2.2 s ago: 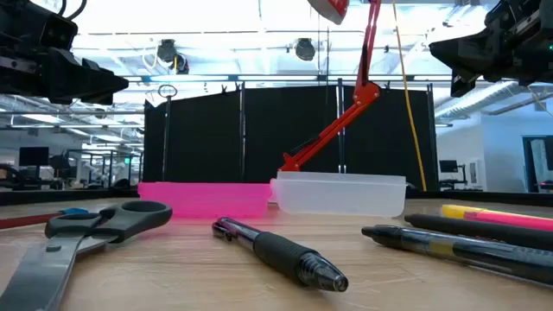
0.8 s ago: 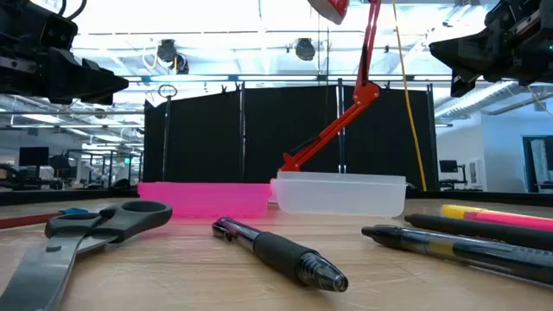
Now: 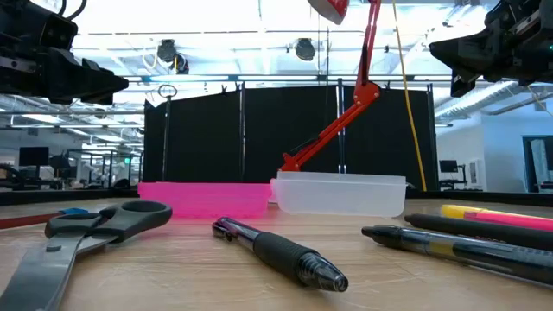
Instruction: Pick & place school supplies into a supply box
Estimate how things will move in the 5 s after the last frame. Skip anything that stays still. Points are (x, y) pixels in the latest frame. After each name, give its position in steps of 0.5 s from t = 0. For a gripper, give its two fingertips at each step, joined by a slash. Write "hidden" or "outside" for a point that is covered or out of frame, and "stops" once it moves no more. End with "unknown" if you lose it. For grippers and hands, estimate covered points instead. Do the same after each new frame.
robot's left gripper: (127, 84)/(122, 83) (127, 84)/(122, 83) (127, 84)/(122, 83) (127, 84)/(122, 83) (127, 84)/(122, 83) (127, 85)/(122, 82) (128, 83)/(123, 78) (167, 44)/(167, 39) (140, 65)/(146, 63) (103, 134)/(108, 135) (88, 142)/(112, 145)

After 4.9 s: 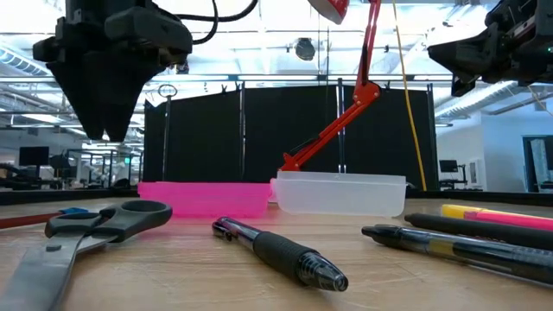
red pencil with blue eraser: (30, 219) (30, 219) (30, 219) (30, 218) (30, 218) (30, 218) (30, 218) (30, 218) (31, 219) (50, 175) (158, 72)
robot's left gripper: (92, 140)/(111, 143) (62, 168)/(84, 179) (48, 223)/(64, 237) (53, 236)/(62, 242) (51, 224)/(45, 233) (64, 218)/(55, 226) (74, 216)/(61, 224) (65, 235)/(44, 249) (67, 247)/(61, 251) (96, 180)/(96, 180) (210, 94)/(214, 91)

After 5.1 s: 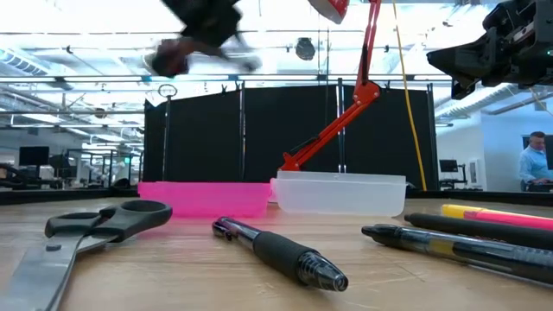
red pencil with blue eraser: (180, 52) (309, 122) (321, 164) (312, 179) (301, 189) hidden hidden hidden hidden hidden hidden
translucent supply box with pink lid: (272, 195) (272, 195) (271, 195) (264, 195) (256, 195) (256, 195) (256, 195) (256, 195) (256, 195) (258, 195) (264, 195)
robot's left gripper: (260, 73)/(263, 69) (328, 118)/(331, 115) (328, 160)/(331, 158) (314, 169)/(317, 167) (296, 178)/(299, 176) (293, 179)/(306, 173) (296, 178)/(318, 168) (346, 76)/(348, 72) (372, 122)/(372, 122) (370, 193)/(371, 193) (392, 87)/(392, 87)

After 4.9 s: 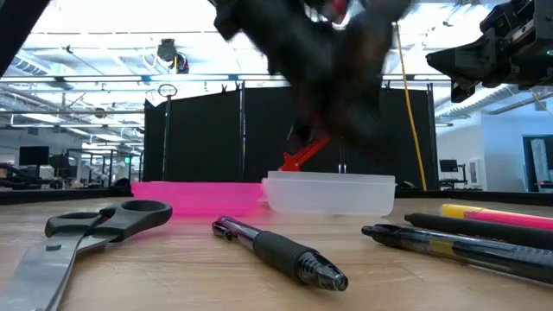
pink pen: hidden hidden hidden hidden hidden hidden hidden hidden hidden (68, 48) (259, 48)
robot's left gripper: (403, 152)/(403, 152) outside (195, 71)/(195, 71) (110, 116)/(95, 114) (82, 134)/(3, 135) (39, 144)/outside outside outside outside (83, 69)/(77, 70) (264, 66)/(263, 67)
robot's right gripper: (428, 63)/(428, 63) (428, 63)/(428, 63) (428, 65)/(428, 65) (431, 35)/(431, 35) (432, 29)/(432, 29) stops

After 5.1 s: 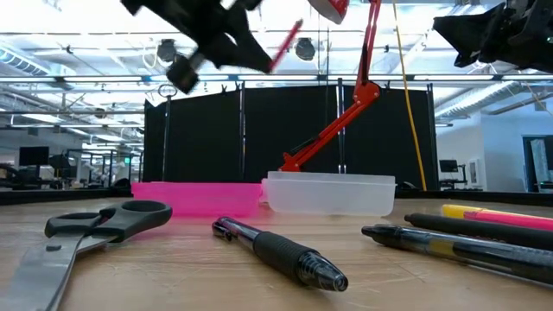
pink pen: (284, 48) (308, 160) hidden hidden hidden hidden hidden hidden hidden hidden hidden
robot's left gripper: (274, 69)/(273, 70) (303, 145)/(301, 146) (301, 165)/(301, 165) (301, 185)/(297, 187) (310, 161)/(294, 170) (223, 78)/(222, 79) (205, 57)/(204, 57) (196, 69)/(195, 68) (179, 83)/(179, 83) (179, 83)/(179, 83) (178, 113)/(178, 113)
robot's right gripper: (433, 26)/(433, 26) (433, 27)/(433, 27) (431, 34)/(431, 34) (431, 34)/(431, 34) (430, 38)/(430, 38) (427, 51)/(427, 51) (427, 53)/(427, 53) (427, 54)/(427, 54) (427, 56)/(427, 56) (424, 66)/(424, 66) (421, 66)/(421, 66)

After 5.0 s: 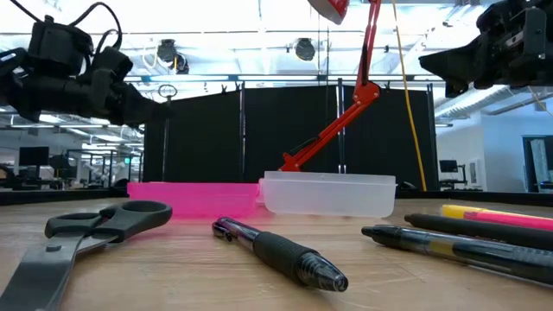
yellow marker: (499, 217) (499, 217) (499, 217) (499, 217) (499, 217) (499, 217) (499, 217) (499, 217) (499, 217) (497, 217) (488, 216)
robot's left gripper: (178, 112)/(178, 112) (169, 68)/(169, 68) (128, 8)/(128, 8) (132, 86)/(132, 86) (139, 53)/(138, 52) (141, 57)/(140, 57) (142, 68)/(141, 67) (142, 64)/(141, 63) stops
robot's right gripper: (421, 65)/(421, 65) (421, 57)/(421, 57) (422, 57)/(422, 57) (421, 57)/(421, 57) (411, 64)/(411, 64) (385, 28)/(385, 28) (498, 37)/(498, 37) (488, 119)/(499, 116) (483, 183)/(506, 176) (467, 194)/(486, 190) (526, 246)/(538, 241)

